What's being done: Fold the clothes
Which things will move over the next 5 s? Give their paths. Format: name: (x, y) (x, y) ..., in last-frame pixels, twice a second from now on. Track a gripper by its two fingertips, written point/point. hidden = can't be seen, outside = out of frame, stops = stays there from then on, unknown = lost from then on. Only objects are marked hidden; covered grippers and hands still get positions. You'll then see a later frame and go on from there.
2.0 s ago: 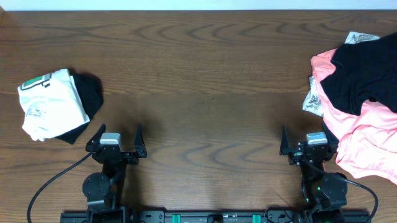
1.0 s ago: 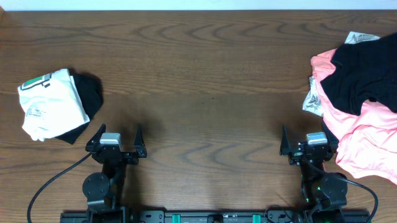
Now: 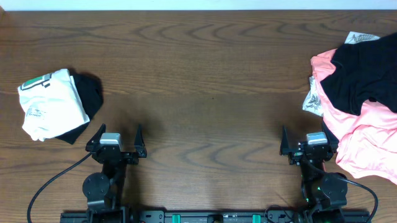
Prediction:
robot's left gripper: (106, 125)/(138, 125) (106, 125)/(139, 125) (108, 127)/(139, 125) (106, 117)/(138, 114) (110, 117)/(141, 113) stops
robot's right gripper: (284, 126)/(320, 121) (284, 126)/(320, 121) (283, 125)/(317, 123) (298, 111)/(335, 114) (308, 85)/(346, 89) (328, 84)/(357, 88) (326, 81)/(348, 83) (322, 84)/(344, 85) (320, 84)/(342, 85) (320, 81)/(343, 82) (323, 68)/(347, 70)

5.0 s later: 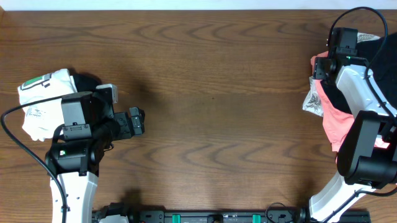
black garment: (366, 73) (366, 73) (366, 73) (366, 73) (366, 73) (368, 73) (368, 71) (339, 71) (286, 75) (237, 79) (232, 82)
robot's left gripper: (112, 118)/(142, 113) (112, 118)/(142, 113) (112, 118)/(142, 113) (112, 118)/(142, 113) (112, 118)/(142, 113) (112, 118)/(142, 113) (112, 118)/(142, 113) (112, 118)/(142, 113) (112, 118)/(142, 113) (112, 118)/(142, 113) (118, 108)/(148, 105)
robot's right gripper: (323, 68)/(347, 70) (321, 76)/(344, 78) (323, 79)/(345, 81) (327, 83)/(339, 84) (323, 84)/(335, 86) (327, 88)/(327, 88) (342, 57)/(342, 57) (258, 47)/(258, 47) (213, 65)/(213, 65) (183, 61)/(193, 58) (239, 78)/(251, 74)

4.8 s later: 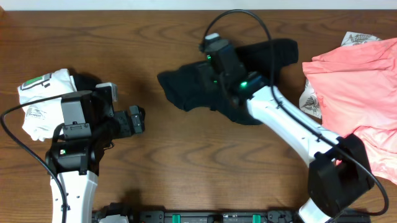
black garment: (232, 82) (232, 82) (232, 82) (234, 84) (232, 89) (227, 95) (223, 97) (220, 98) (217, 99) stops
robot's left gripper: (113, 115)/(143, 111) (143, 100)/(172, 102) (171, 106)/(197, 111) (172, 106)/(197, 111) (171, 109)/(196, 114) (166, 112)/(192, 115) (176, 124)/(201, 119) (179, 137)/(204, 128) (195, 133)/(214, 127) (199, 132)/(212, 129) (201, 127)/(205, 126)
robot's right gripper: (205, 70)/(222, 64) (269, 85)/(280, 83) (276, 106)/(282, 105) (270, 115)/(273, 115) (228, 145)/(230, 144) (224, 148)/(232, 145) (233, 108)/(245, 104) (238, 112)/(250, 108) (238, 112)/(249, 108) (239, 114)/(250, 110) (240, 115)/(251, 111)

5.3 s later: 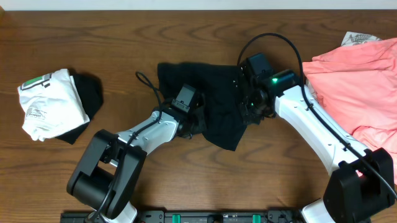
black garment: (217, 99) (206, 101) (201, 101) (201, 98) (196, 100) (192, 101) (191, 102) (190, 100) (200, 92) (201, 90) (207, 88)
robot's left gripper: (201, 127)/(201, 127) (164, 118)/(164, 118) (154, 114)/(154, 113) (150, 86)/(150, 86) (146, 80)/(147, 80) (145, 78)/(145, 78) (145, 78)/(145, 78) (145, 78)/(145, 78) (140, 64)/(141, 64) (136, 60)/(136, 60) (131, 59)/(132, 59)
robot's right gripper: (241, 114)/(252, 111) (262, 104)/(273, 102) (262, 121)/(273, 118) (247, 131)/(256, 126) (236, 136)/(244, 130) (233, 142)/(242, 134) (236, 144)/(242, 138) (238, 136)/(238, 136) (265, 83)/(265, 83) (287, 72)/(287, 72) (292, 59)/(292, 59)

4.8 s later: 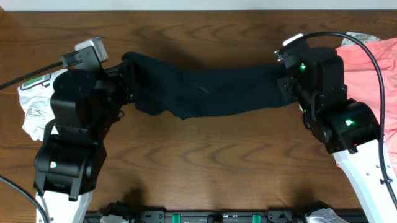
black garment: (202, 89) (215, 87) (210, 41) (218, 96) (222, 118) (221, 117) (220, 117) (218, 116) (218, 114) (217, 112) (216, 111)
robot's left gripper: (128, 61)/(128, 61) (144, 42)/(145, 42) (145, 24)/(146, 23) (145, 98)/(146, 98) (144, 112)/(145, 112) stops
robot's right gripper: (292, 64)/(292, 64) (281, 39)/(281, 39) (288, 26)/(288, 26) (281, 106)/(281, 106) (277, 137)/(282, 135) (272, 153)/(278, 154) (279, 161)/(284, 163) (267, 151)/(277, 156) (269, 151)/(269, 151) (279, 113)/(279, 113) (286, 117)/(286, 117)

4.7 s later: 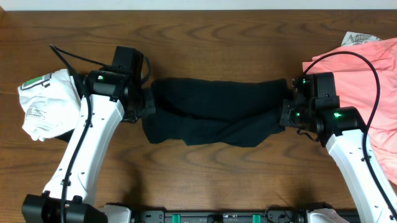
black garment: (216, 111) (216, 111) (215, 110) (215, 110) (215, 110) (215, 110) (215, 110) (215, 110) (213, 109) (207, 107) (215, 111)
robot's left gripper: (142, 111)/(143, 111) (142, 111)/(143, 111) (142, 112)/(143, 112) (142, 112)/(143, 112) (142, 112)/(143, 112) (142, 112)/(143, 112) (142, 112)/(143, 112) (142, 112)/(143, 112) (142, 112)/(143, 112) (137, 109)/(137, 109) (127, 108)/(127, 108)
robot's right gripper: (283, 112)/(283, 112) (282, 113)/(282, 113) (271, 96)/(277, 97) (272, 116)/(278, 117) (271, 114)/(277, 115) (269, 110)/(277, 112) (264, 107)/(272, 109) (265, 106)/(269, 107) (268, 113)/(268, 113) (286, 98)/(286, 98) (305, 86)/(305, 86)

